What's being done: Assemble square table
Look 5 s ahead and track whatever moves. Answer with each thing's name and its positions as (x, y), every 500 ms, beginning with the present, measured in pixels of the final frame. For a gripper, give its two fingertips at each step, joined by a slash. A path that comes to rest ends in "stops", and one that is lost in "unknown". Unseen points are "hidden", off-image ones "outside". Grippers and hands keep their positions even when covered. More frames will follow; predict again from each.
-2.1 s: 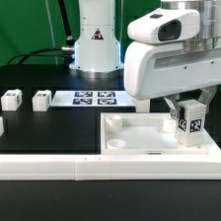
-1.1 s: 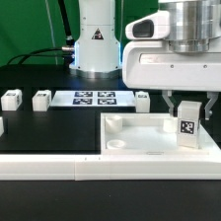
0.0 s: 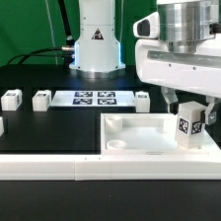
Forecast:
gripper: (179, 114)/(203, 120) (173, 113)/(215, 117) (171, 117)/(213, 114) (171, 119)/(208, 112) (177, 119)/(201, 112) (180, 118)/(196, 114) (177, 117)/(196, 115) (182, 116)/(200, 117) (184, 115)/(200, 119) (183, 115)/(201, 119) (173, 115)/(215, 119)

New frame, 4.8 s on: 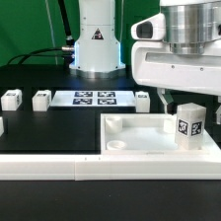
gripper: (175, 114)/(213, 120) (172, 117)/(215, 117) (172, 119)/(212, 115) (178, 120)/(204, 114) (182, 119)/(198, 116) (181, 117)/(201, 117) (183, 116)/(202, 119) (186, 116)/(201, 120) (179, 112)/(219, 119) (175, 116)/(218, 118) (176, 119)/(213, 114)

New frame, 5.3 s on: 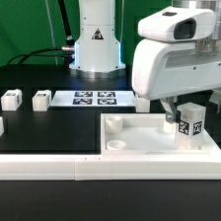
white table leg with tags: (190, 128) (189, 128) (190, 128) (187, 128) (181, 128) stops
white square tabletop: (154, 136) (153, 135) (153, 136) (152, 136) (147, 135) (144, 135) stops
gripper: (176, 120)/(209, 113) (185, 119)/(200, 115) (181, 119)/(198, 116) (181, 117)/(201, 118) (171, 116)/(190, 119) (164, 110)/(197, 117) (156, 88)/(199, 91) (152, 88)/(194, 90) (141, 90)/(180, 87) (136, 90)/(172, 88) (131, 88)/(164, 86)

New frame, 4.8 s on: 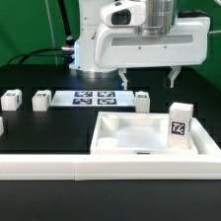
white table leg with tags: (142, 101) (142, 101) (142, 101) (142, 101) (142, 101) (142, 101) (142, 101) (142, 101) (141, 101) (139, 101) (137, 95)
gripper: (130, 89)/(164, 87) (129, 87)/(161, 85) (133, 91)/(162, 90) (130, 93)/(158, 91) (129, 93)/(157, 91) (128, 94)/(156, 92) (128, 94)/(155, 93) (126, 97)/(153, 97) (125, 102)/(152, 101) (132, 102)/(144, 101) (130, 93)/(142, 92)

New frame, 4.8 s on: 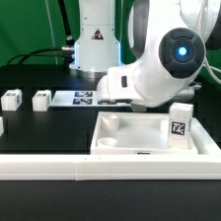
white table leg with tags: (138, 100) (135, 87) (133, 80) (133, 81) (133, 82) (125, 81) (117, 83) (115, 90) (114, 98) (113, 105) (112, 113)
gripper: (132, 101)/(144, 101) (126, 78)/(140, 77) (126, 80)/(140, 79) (125, 76)/(140, 75) (124, 79)/(139, 78) (118, 76)/(134, 75) (108, 76)/(125, 76) (107, 80)/(125, 81) (103, 87)/(122, 88) (101, 91)/(120, 92) (101, 104)/(120, 105)

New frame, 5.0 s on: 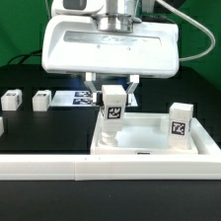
white table leg with tags: (112, 113) (112, 116) (112, 119) (111, 121) (113, 123) (114, 123) (114, 123) (114, 123) (114, 123) (113, 123) (111, 122)
gripper: (101, 104)/(120, 105) (101, 107)/(119, 107) (100, 112)/(119, 112) (100, 114)/(119, 115) (102, 113)/(120, 114) (90, 112)/(131, 115) (91, 105)/(133, 107) (89, 107)/(131, 108) (97, 113)/(139, 111) (93, 112)/(135, 110) (100, 112)/(119, 111)

